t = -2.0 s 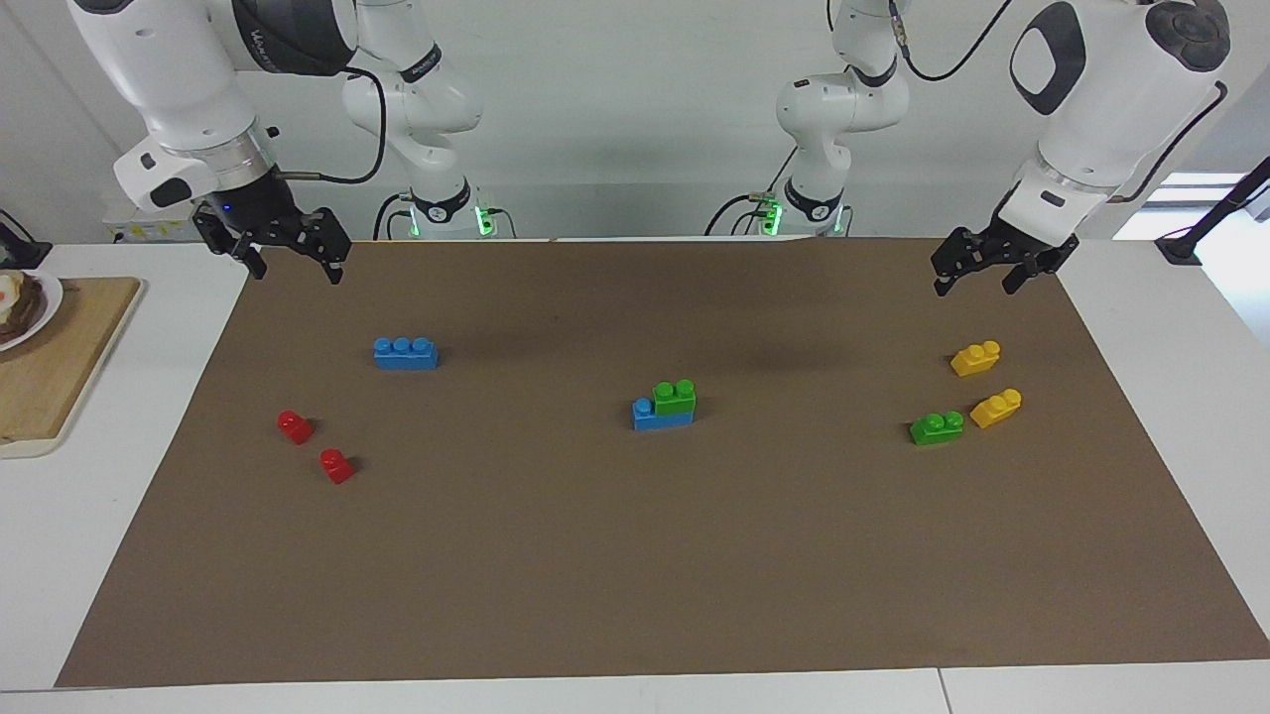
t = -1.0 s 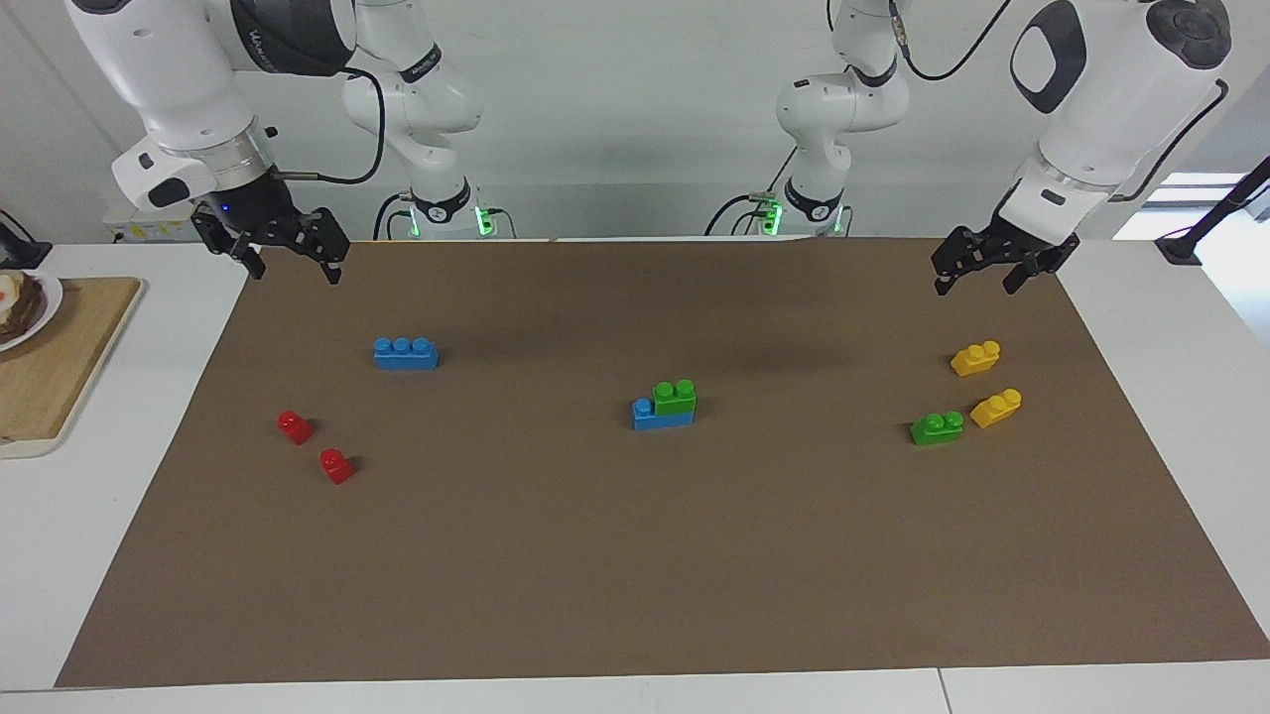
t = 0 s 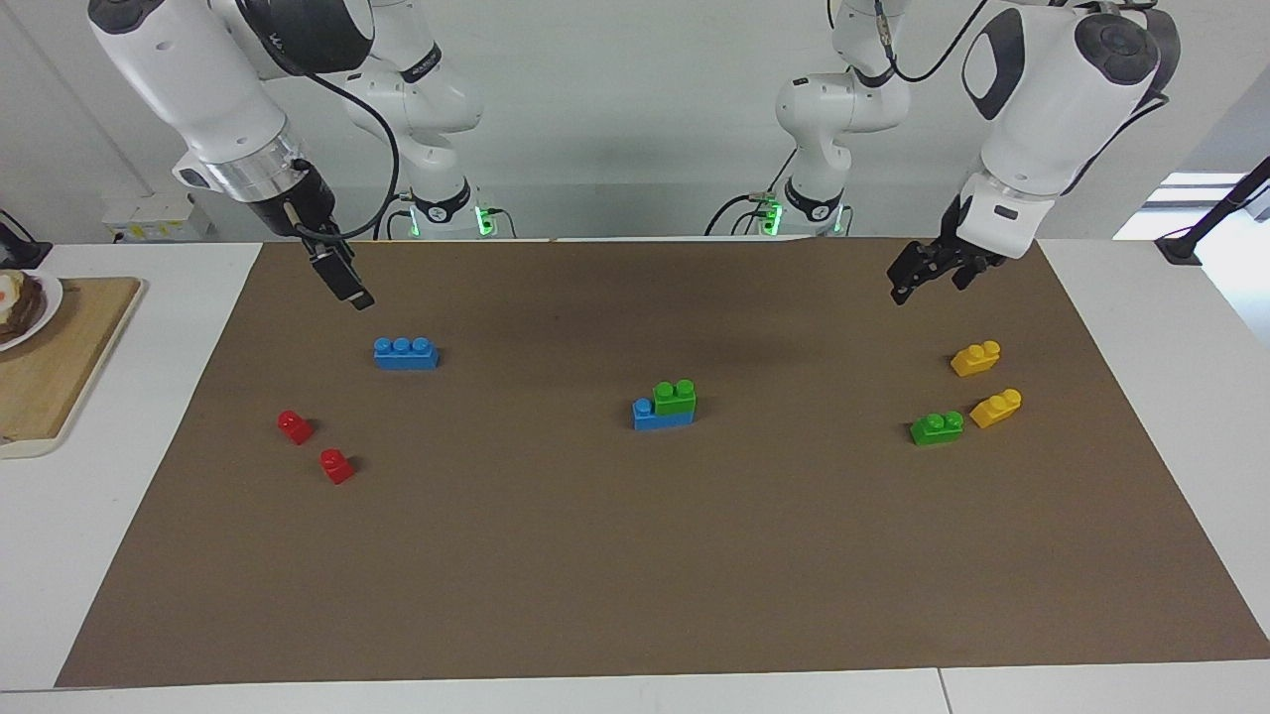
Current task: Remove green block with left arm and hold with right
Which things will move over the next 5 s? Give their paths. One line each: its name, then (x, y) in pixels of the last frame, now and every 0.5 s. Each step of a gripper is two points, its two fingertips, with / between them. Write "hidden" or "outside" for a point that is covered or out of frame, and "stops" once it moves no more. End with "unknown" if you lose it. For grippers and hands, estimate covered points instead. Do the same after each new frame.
robot's left gripper: (903, 299)/(960, 285) (881, 326)/(917, 293) (865, 329)/(886, 288) (866, 336)/(873, 290) (826, 354)/(823, 303) (756, 379)/(750, 326) (685, 391)/(674, 340) (689, 403)/(674, 354) (700, 415)/(682, 367) (699, 419)/(681, 371) (689, 417)/(673, 371)
robot's right gripper: (345, 261)/(364, 303) (419, 295)/(425, 347) (486, 323)/(485, 376) (550, 346)/(549, 397) (591, 353)/(592, 403) (616, 377)/(618, 425) (625, 382)/(627, 429) (635, 386)/(637, 432) (643, 393)/(645, 439) (646, 411)/(646, 433) (647, 413)/(648, 430)

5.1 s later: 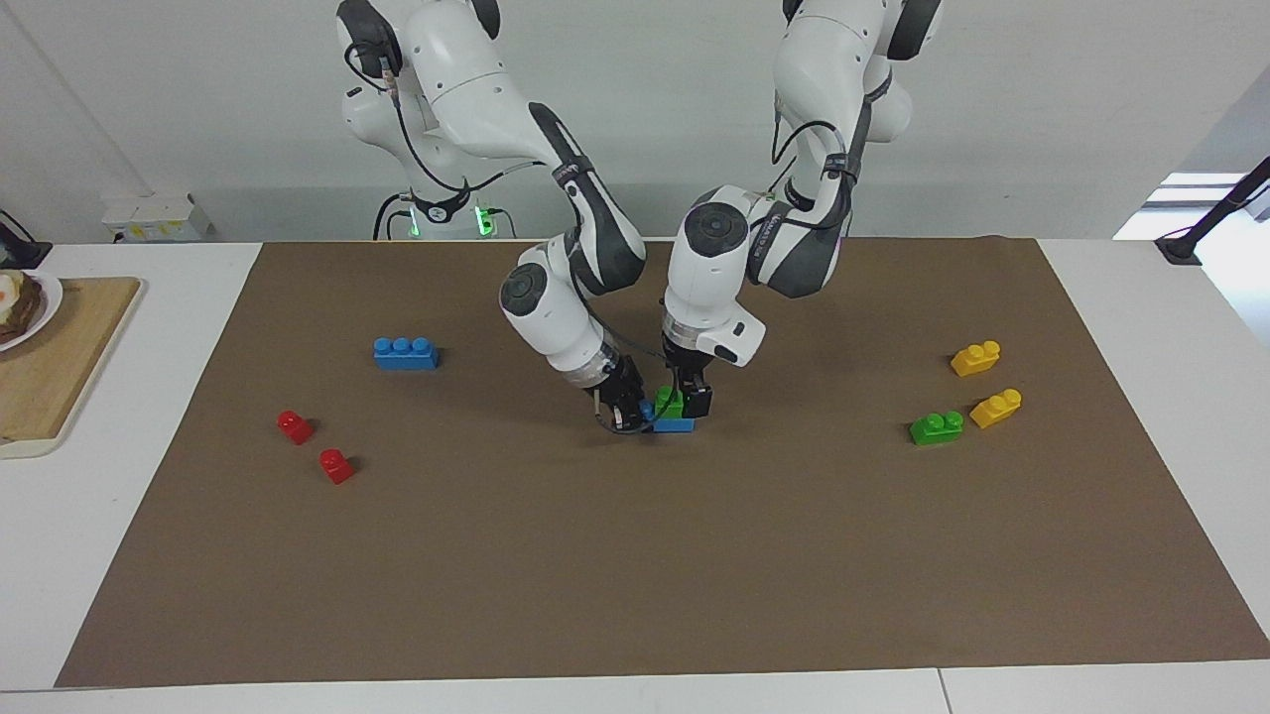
green block: (675, 403) (675, 405) (665, 409) (665, 407) (667, 402) (683, 386) (733, 358) (804, 329) (889, 314) (893, 328) (907, 343)
long blue block: (665, 418) (665, 418) (655, 424) (657, 422) (658, 422) (659, 424) (637, 431) (586, 440) (481, 432) (438, 416) (428, 415)
robot's left gripper: (689, 416)/(672, 370) (688, 420)/(671, 375) (687, 421)/(671, 378) (675, 421)/(660, 380) (678, 415)/(672, 397) (687, 398)/(682, 380) (741, 374)/(744, 355) (800, 341)/(814, 328) (885, 320)/(902, 315) (885, 331)/(903, 329) (910, 344)/(927, 340)
robot's right gripper: (648, 413)/(648, 430) (648, 414)/(648, 431) (639, 420)/(638, 437) (639, 419)/(639, 436) (643, 417)/(644, 433) (640, 423)/(640, 440) (642, 425)/(642, 443) (568, 437)/(566, 457) (462, 430)/(461, 450) (425, 414)/(423, 433) (416, 416)/(413, 434)

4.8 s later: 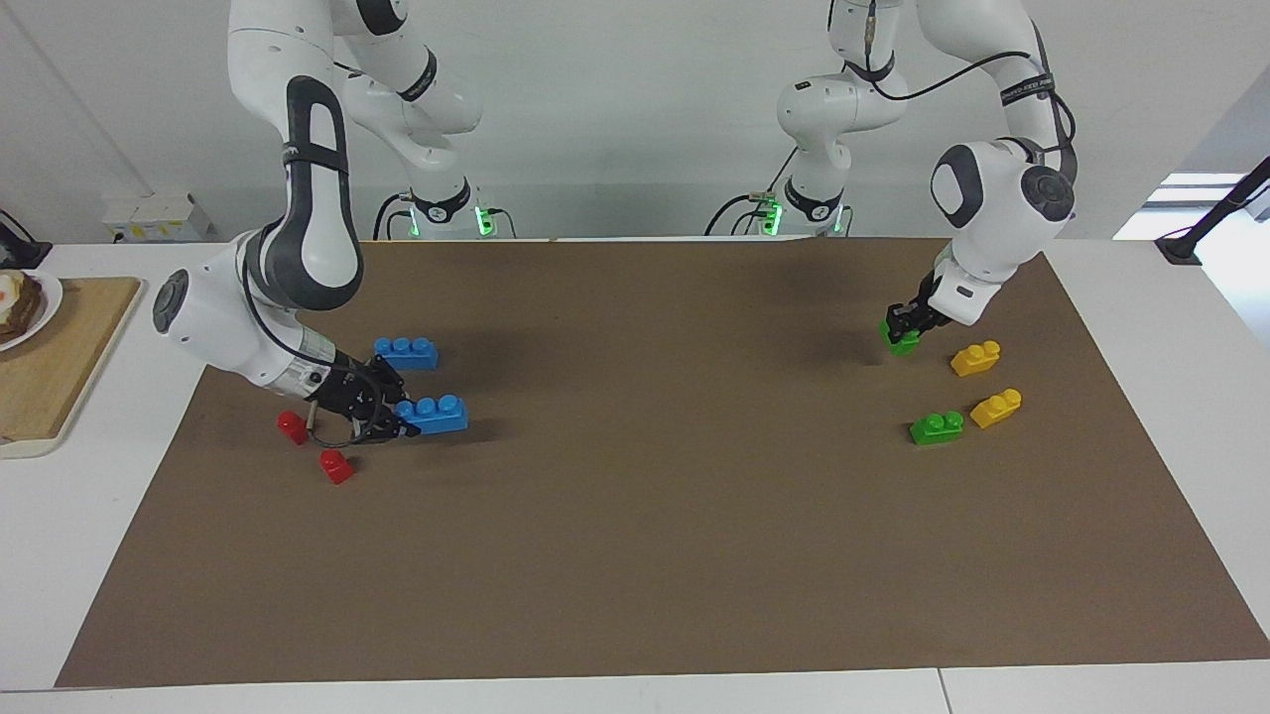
robot's left gripper: (895, 340)/(912, 337) (907, 353)/(924, 349) (896, 361)/(912, 358) (891, 361)/(914, 357) (906, 353)/(954, 345) (937, 335)/(989, 327) (955, 309)/(1009, 301) (973, 294)/(1029, 285) (973, 306)/(1031, 298) (955, 304)/(1014, 298) (951, 303)/(1011, 298)
robot's right gripper: (419, 414)/(417, 433) (413, 413)/(410, 431) (405, 413)/(401, 431) (406, 413)/(402, 430) (404, 413)/(398, 438) (407, 397)/(396, 445) (392, 379)/(380, 430) (340, 365)/(358, 405) (305, 335)/(363, 348) (285, 335)/(352, 342) (283, 335)/(351, 342)

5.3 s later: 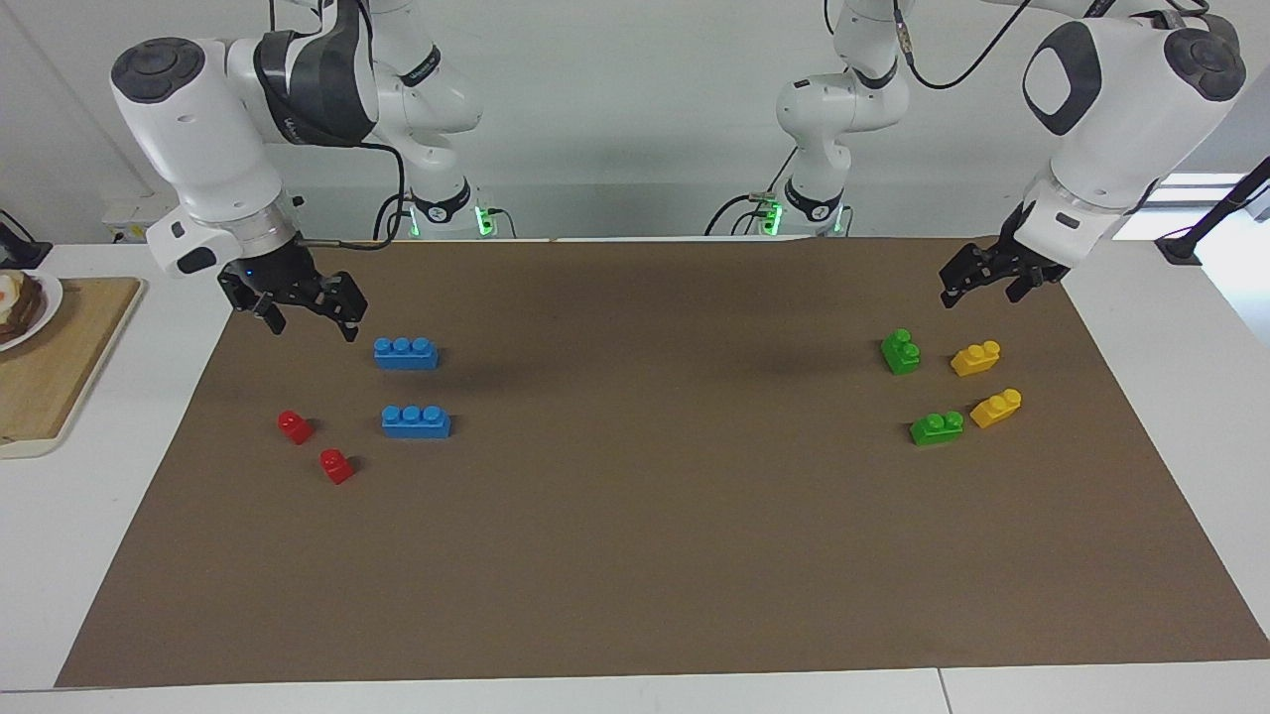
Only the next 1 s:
robot's right gripper: (282, 329)/(350, 336) (279, 287)/(348, 293) (278, 279)/(347, 285)

